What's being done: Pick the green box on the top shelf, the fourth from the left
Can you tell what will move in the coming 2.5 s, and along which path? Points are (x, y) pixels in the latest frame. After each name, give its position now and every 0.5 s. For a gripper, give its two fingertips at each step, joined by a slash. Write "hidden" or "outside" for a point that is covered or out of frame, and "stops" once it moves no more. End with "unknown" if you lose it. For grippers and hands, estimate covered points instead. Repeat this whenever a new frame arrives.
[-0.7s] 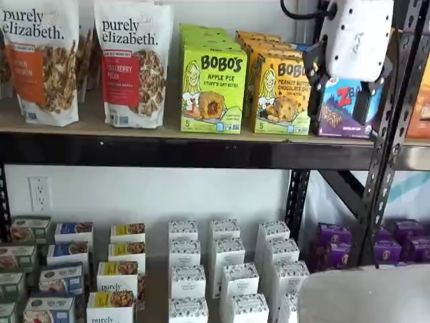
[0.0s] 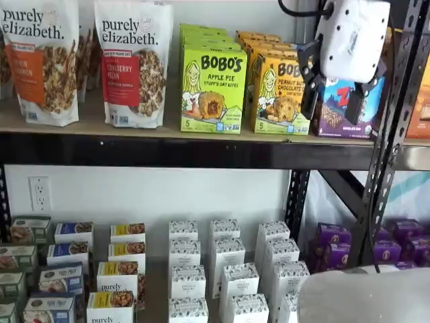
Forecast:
white robot gripper with black fingers: (307, 119)/(353, 123) (288, 112)/(332, 116) (265, 101)/(308, 106) (244, 90)/(286, 96) (231, 80)/(271, 87) (222, 73)/(261, 81)

